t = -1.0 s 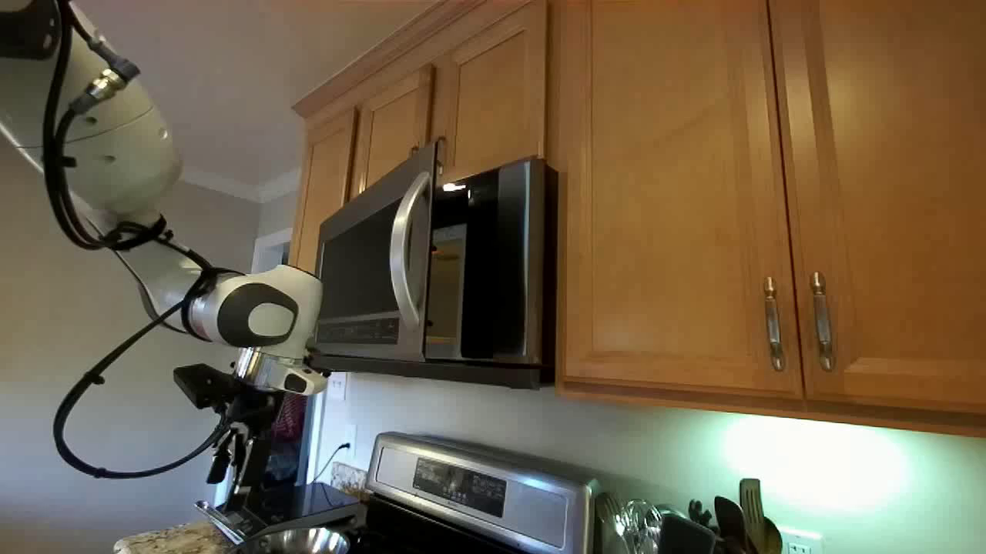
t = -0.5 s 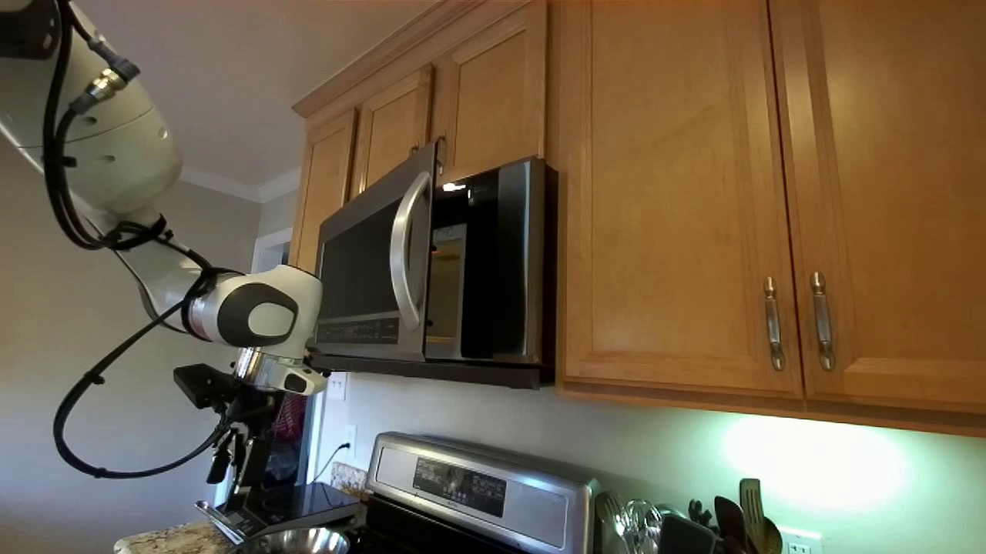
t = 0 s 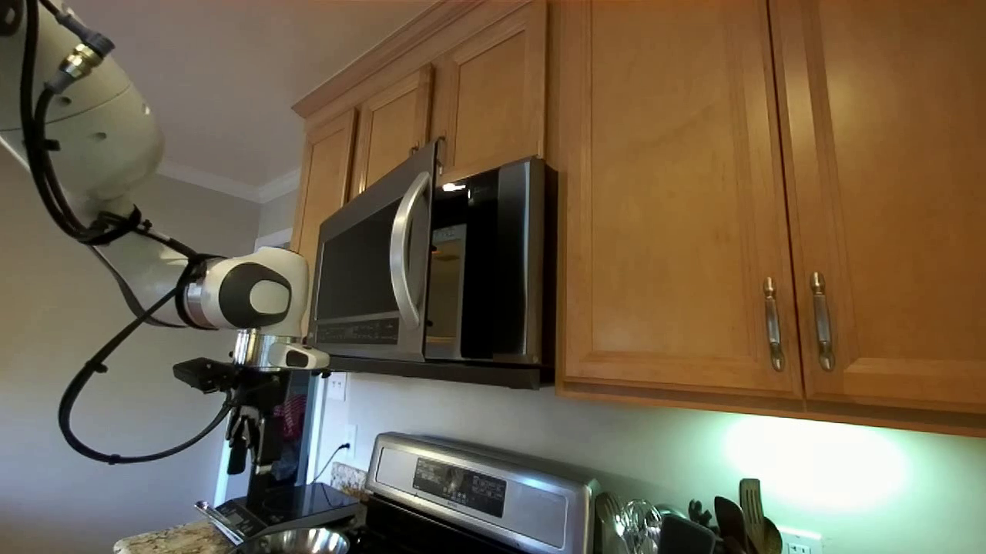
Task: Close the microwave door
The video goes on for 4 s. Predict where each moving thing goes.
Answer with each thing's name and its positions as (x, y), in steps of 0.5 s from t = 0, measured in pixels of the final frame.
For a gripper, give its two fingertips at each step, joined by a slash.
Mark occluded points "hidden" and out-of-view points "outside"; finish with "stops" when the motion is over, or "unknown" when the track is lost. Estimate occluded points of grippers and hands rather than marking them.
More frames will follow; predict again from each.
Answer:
stainless steel microwave door: (371, 271) (371, 271) (371, 271) (371, 271) (380, 272) (389, 274) (398, 276) stops
robot gripper: (234, 472)/(262, 472) (260, 420)/(280, 417) (303, 365)/(318, 360) (351, 310)/(362, 302) (390, 307)/(400, 300) (428, 308)/(438, 302) (462, 313)/(469, 307) (465, 319)/(474, 313) (456, 322)/(465, 315)

